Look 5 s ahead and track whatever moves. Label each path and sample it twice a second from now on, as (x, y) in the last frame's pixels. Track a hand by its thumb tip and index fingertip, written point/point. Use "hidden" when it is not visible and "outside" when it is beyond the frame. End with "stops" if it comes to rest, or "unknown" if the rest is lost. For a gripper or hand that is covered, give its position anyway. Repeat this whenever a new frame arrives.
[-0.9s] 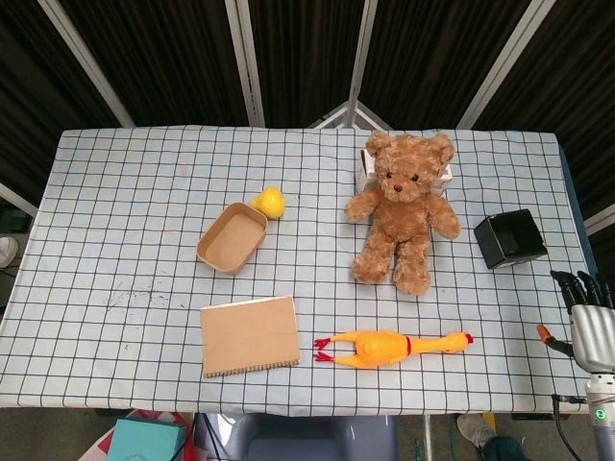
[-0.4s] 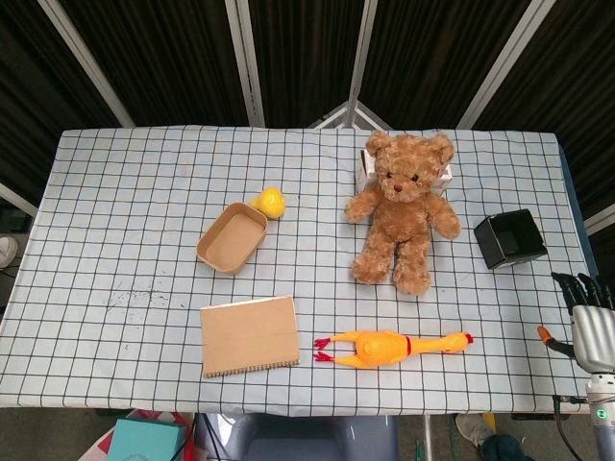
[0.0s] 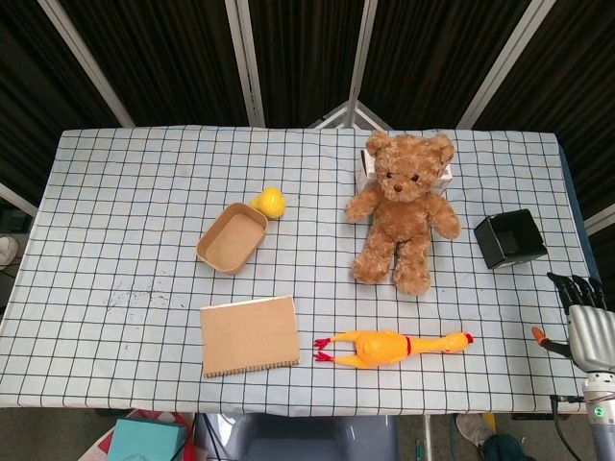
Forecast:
five-fingered robot hand: (534, 328)/(549, 274) (501, 296)/(525, 250) (450, 265)/(471, 217) (439, 247)/(461, 202) (436, 231)/(456, 199) (432, 231)/(448, 205) (437, 230)/(451, 207) stops

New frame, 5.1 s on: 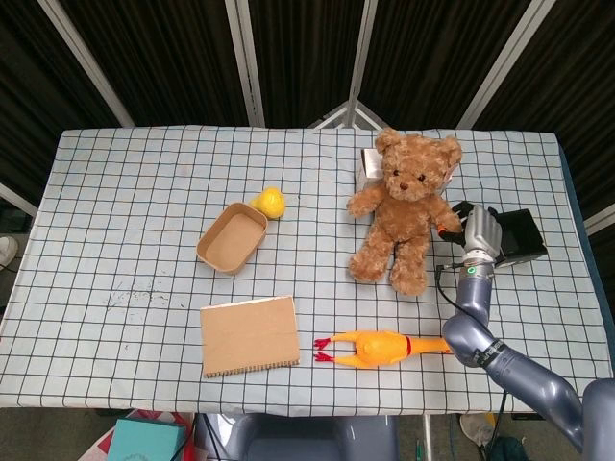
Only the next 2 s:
five-fingered robot hand: (439, 226)/(451, 208) (436, 230)/(449, 209) (426, 239)/(449, 192) (476, 279)/(502, 227) (496, 333)/(504, 276)

